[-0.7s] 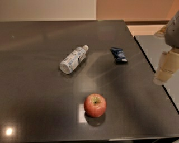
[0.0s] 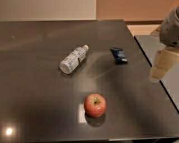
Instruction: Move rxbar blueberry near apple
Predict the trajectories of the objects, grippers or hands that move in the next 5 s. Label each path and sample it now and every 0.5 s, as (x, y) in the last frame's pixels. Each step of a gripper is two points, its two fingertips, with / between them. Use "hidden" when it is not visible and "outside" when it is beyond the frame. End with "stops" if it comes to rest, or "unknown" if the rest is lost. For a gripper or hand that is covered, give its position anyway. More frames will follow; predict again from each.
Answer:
robot gripper: (153, 80)/(151, 35) (145, 75)/(146, 35) (138, 69)/(141, 34) (131, 66)/(135, 35) (124, 64)/(129, 36) (122, 64)/(128, 38) (121, 64)/(127, 40) (120, 66)/(125, 43) (119, 64)/(123, 47) (119, 61)/(121, 50) (120, 61)/(123, 50)

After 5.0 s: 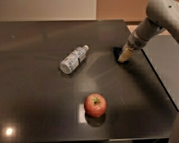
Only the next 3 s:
dark blue snack bar: (121, 55) (120, 57) (118, 62) (117, 70) (122, 102) (128, 132) hidden
robot gripper: (120, 61)/(123, 50) (120, 64)/(122, 52) (120, 69)/(120, 56) (120, 77)/(117, 62) (118, 83)/(116, 75) (116, 87)/(114, 84) (115, 89)/(113, 86)

